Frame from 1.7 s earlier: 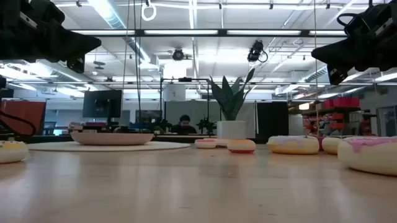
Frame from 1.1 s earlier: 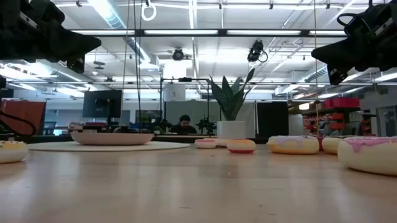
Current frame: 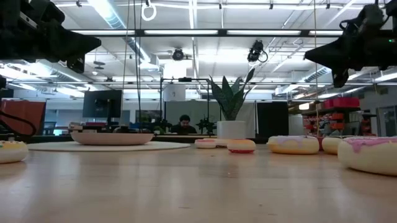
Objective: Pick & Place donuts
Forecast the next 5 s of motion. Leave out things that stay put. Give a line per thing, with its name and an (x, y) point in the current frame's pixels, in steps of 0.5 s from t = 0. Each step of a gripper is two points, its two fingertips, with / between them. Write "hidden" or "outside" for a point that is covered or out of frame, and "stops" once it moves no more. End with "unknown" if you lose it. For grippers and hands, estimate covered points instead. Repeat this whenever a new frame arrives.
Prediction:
small donut with red-pink icing: (241, 146) (241, 146) (241, 146) (241, 146) (241, 146) (241, 146) (241, 146) (250, 133) (274, 117) (292, 127) (297, 133)
robot's right gripper: (306, 55)/(305, 57) (304, 63)/(305, 64) (301, 57)/(299, 60) (282, 64)/(278, 70) (254, 99)/(244, 100) (240, 136)/(232, 131) (243, 152)/(238, 146) (244, 133)/(244, 133) (269, 102)/(269, 102) (290, 126)/(290, 126) (291, 127)/(291, 127)

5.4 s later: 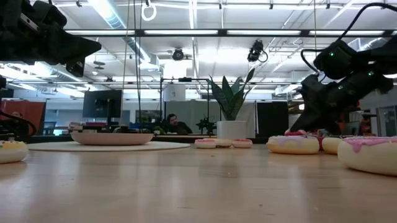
small donut with red-pink icing: (296, 136) (297, 138) (298, 138) hidden hidden hidden hidden (288, 125) stops
robot's right gripper: (291, 132)/(291, 132) (292, 135)/(293, 136) (293, 132)/(299, 136) (295, 128)/(296, 127) (296, 134)/(296, 132) (297, 143)/(297, 142) (286, 127)/(286, 127) (284, 123)/(284, 123) stops

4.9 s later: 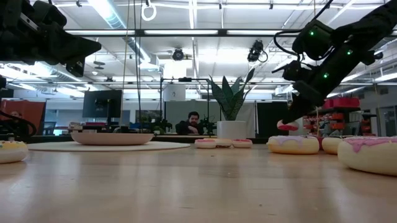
small donut with red-pink icing: (288, 125) (290, 127) (291, 128) (288, 125) (283, 120) (281, 117) (283, 114) (290, 123) (284, 112) (293, 128) (300, 139)
robot's right gripper: (284, 123)/(284, 123) (287, 125)/(287, 125) (287, 125)/(287, 125) (285, 124)/(285, 124) (278, 114)/(278, 114) (280, 116)/(280, 116) (281, 108)/(281, 108) (287, 116)/(287, 116) (279, 101)/(279, 101) (287, 123)/(287, 123) (297, 137)/(298, 138)

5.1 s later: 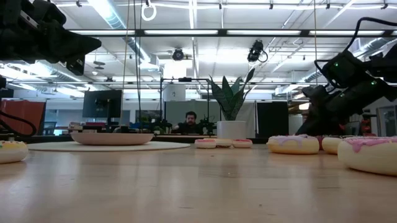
small donut with red-pink icing: (300, 140) (279, 120) (224, 119) (210, 134) (216, 146) (212, 146) (205, 134) (195, 104) (191, 86) (194, 78) (196, 75)
robot's left gripper: (100, 45)/(100, 45) (106, 54)/(106, 54) (112, 56)/(112, 56) (113, 57)/(112, 57) (113, 57)/(112, 57) (113, 58)/(112, 57) (112, 57)/(112, 57) (123, 72)/(123, 72) (168, 85)/(165, 89) (191, 72)/(189, 73) (191, 76)/(191, 76)
robot's right gripper: (296, 136)/(297, 137) (273, 109)/(273, 109) (214, 111)/(214, 111) (206, 132)/(206, 134) (208, 135)/(210, 143) (216, 133)/(223, 141) (214, 144)/(214, 144) (203, 102)/(203, 102) (192, 81)/(192, 81) (199, 73)/(199, 73) (198, 68)/(198, 68)

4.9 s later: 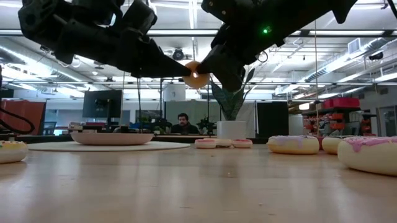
small donut with red-pink icing: (196, 75) (191, 81) (180, 95) (192, 100) (197, 99) (198, 99) (198, 98) (257, 115) (305, 131) (308, 138) (308, 138)
robot's left gripper: (191, 74)/(191, 74) (187, 83)/(187, 83) (172, 93)/(172, 94) (189, 99)/(189, 100) (192, 97)/(191, 98) (193, 94)/(193, 95) (194, 93)/(194, 96) (176, 92)/(178, 113) (174, 102)/(176, 117) stops
robot's right gripper: (199, 69)/(199, 69) (194, 73)/(195, 70) (203, 75)/(208, 88) (200, 78)/(205, 97) (202, 88)/(207, 102) (203, 97)/(205, 104) (204, 99)/(204, 99) (264, 109)/(264, 109) (308, 128)/(308, 128) (309, 134)/(309, 134) (305, 127)/(311, 123)

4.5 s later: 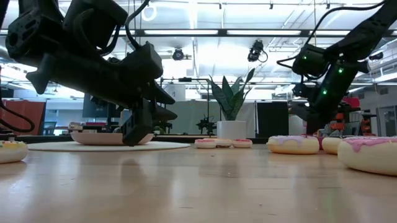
small donut with pink icing: (243, 143) (243, 143) (243, 143) (243, 143) (243, 143) (242, 144) (257, 137) (295, 125) (324, 133) (322, 132) (318, 131)
robot's left gripper: (174, 103)/(176, 117) (174, 103)/(176, 117) (179, 107)/(181, 121) (182, 110)/(184, 123) (182, 110)/(184, 123) (182, 110)/(184, 123) (182, 110)/(184, 123) (179, 114)/(181, 128) stops
robot's right gripper: (309, 134)/(309, 134) (305, 127)/(311, 123) (259, 108)/(262, 109) (240, 131)/(246, 130) (243, 139)/(248, 138) (242, 146)/(247, 145) (244, 144)/(245, 144) (309, 116)/(309, 116) (328, 130)/(328, 130) (322, 129)/(322, 128) (322, 128)/(323, 127)

